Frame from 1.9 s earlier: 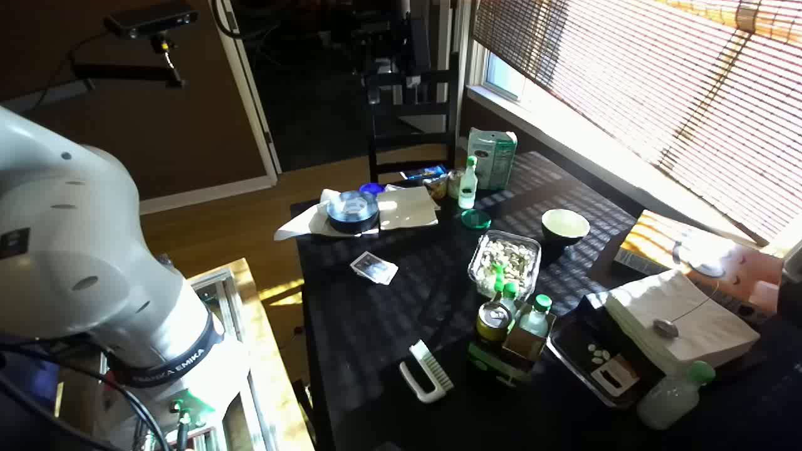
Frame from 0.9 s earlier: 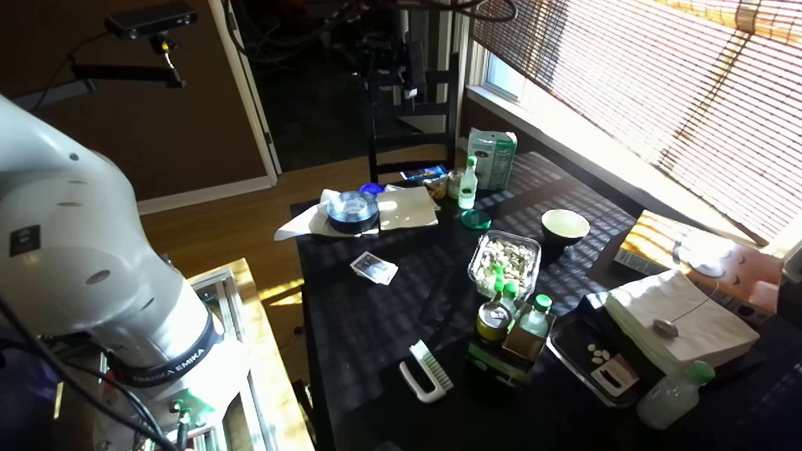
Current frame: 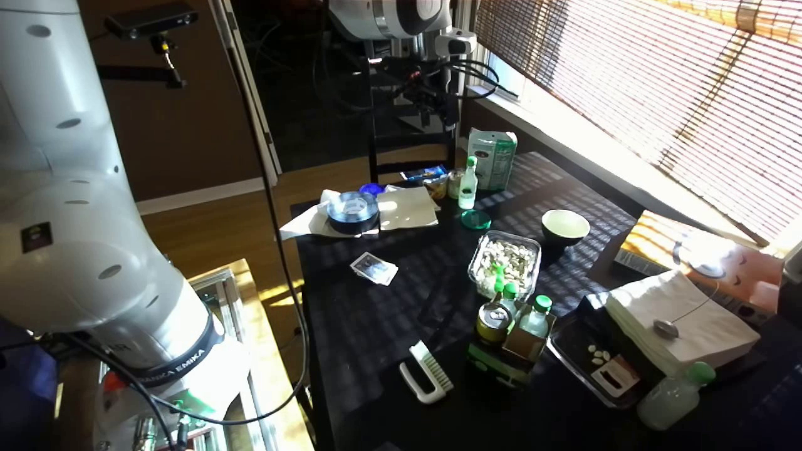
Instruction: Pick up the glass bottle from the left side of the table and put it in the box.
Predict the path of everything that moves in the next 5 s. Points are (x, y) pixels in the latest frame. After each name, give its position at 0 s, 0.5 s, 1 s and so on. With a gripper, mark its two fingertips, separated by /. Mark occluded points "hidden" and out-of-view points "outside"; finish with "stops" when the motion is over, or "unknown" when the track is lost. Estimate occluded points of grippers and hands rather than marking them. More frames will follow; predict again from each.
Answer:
clear glass bottle with green label: (467, 185) (467, 185) (467, 185) (467, 185) (467, 185) (467, 185) (467, 185) (467, 185) (467, 185) (473, 175) (481, 159)
gripper: (448, 138)/(428, 126) (449, 138)/(429, 126) (460, 145)/(440, 133) (467, 155)/(447, 145) (475, 165)/(456, 153) (472, 170)/(458, 157) (475, 171)/(463, 160) (475, 168)/(468, 162) (478, 171)/(467, 162) (474, 171)/(469, 166) (483, 149)/(478, 144)

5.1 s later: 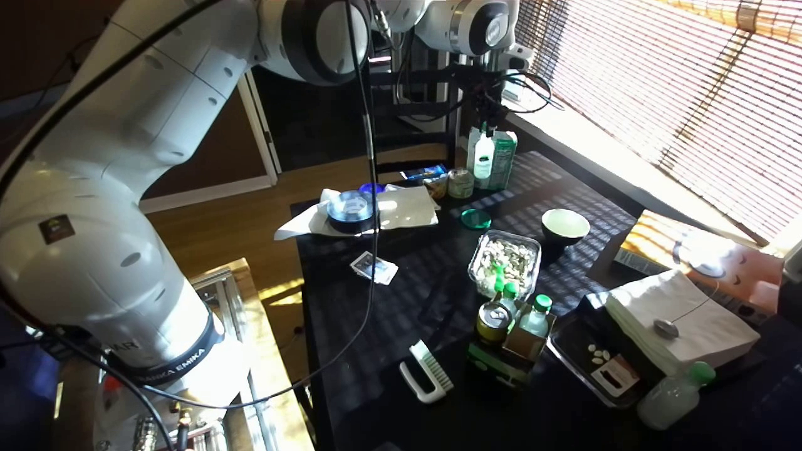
clear glass bottle with green label: (484, 154) (506, 147) (529, 140) (551, 136) (569, 165) (565, 181) (566, 200) (579, 236) (584, 265) (573, 279) (558, 302)
gripper: (490, 137)/(484, 132) (500, 118)/(495, 114) (506, 123)/(500, 118) (562, 105)/(557, 99) (585, 133)/(582, 126) (574, 156)/(575, 148) (571, 164)/(572, 156) (602, 208)/(605, 198) (605, 241)/(610, 231) (598, 245)/(603, 235) (581, 278)/(587, 268)

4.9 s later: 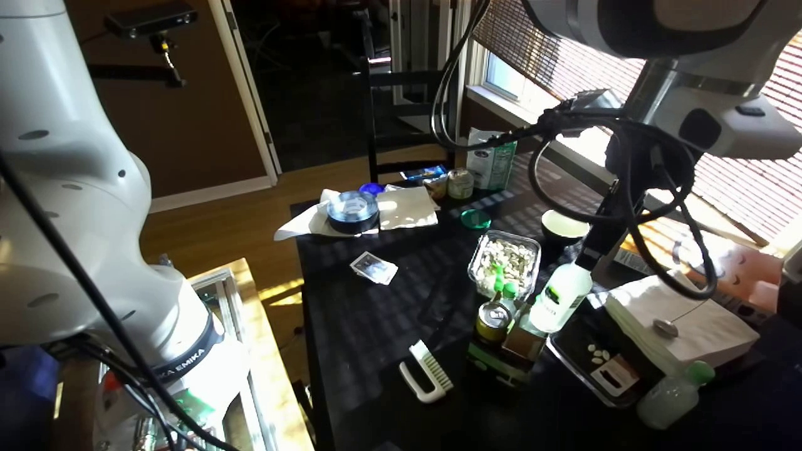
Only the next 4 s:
clear glass bottle with green label: (563, 294) (547, 321) (541, 326) (535, 322) (532, 323) (529, 326) (525, 329) (521, 331) (515, 331)
gripper: (586, 268)/(592, 257) (570, 299)/(577, 288) (563, 308)/(571, 297) (553, 303)/(561, 292) (545, 305)/(553, 293) (547, 306)/(555, 295) (538, 318)/(545, 307) (527, 327)/(534, 316) (518, 333)/(526, 323)

